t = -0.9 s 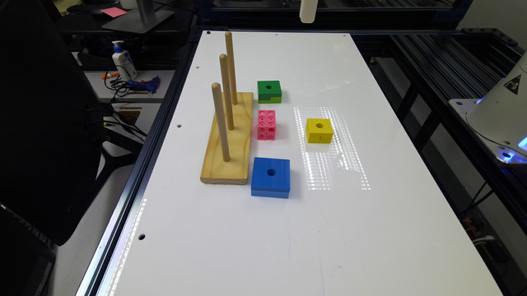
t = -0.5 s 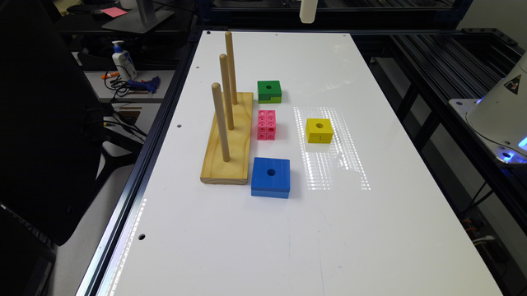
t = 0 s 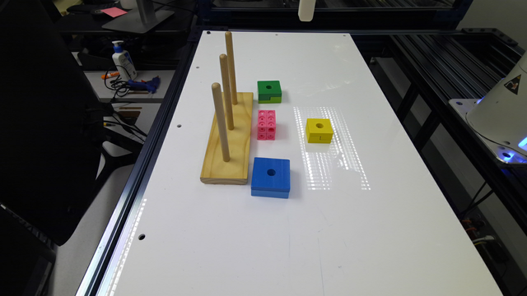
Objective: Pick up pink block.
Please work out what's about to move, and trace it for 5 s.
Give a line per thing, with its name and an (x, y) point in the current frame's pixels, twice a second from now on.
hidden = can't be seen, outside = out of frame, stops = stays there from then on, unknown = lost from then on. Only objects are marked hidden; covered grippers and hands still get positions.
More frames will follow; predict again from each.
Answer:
gripper: (301, 12) (297, 6) (294, 4) (291, 14) (280, 41) (279, 62) (279, 80) (276, 87) (275, 102) (271, 102) (270, 113)

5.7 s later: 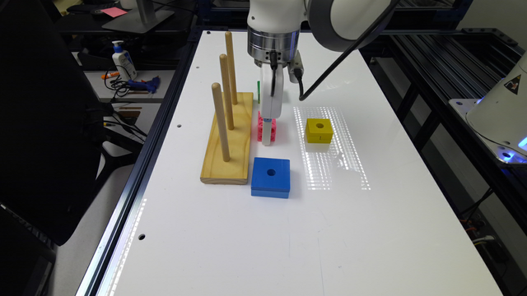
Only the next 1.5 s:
pink studded block: (267, 126) (267, 126) (265, 113) (268, 85)
gripper: (268, 127) (268, 127) (267, 115) (270, 89)

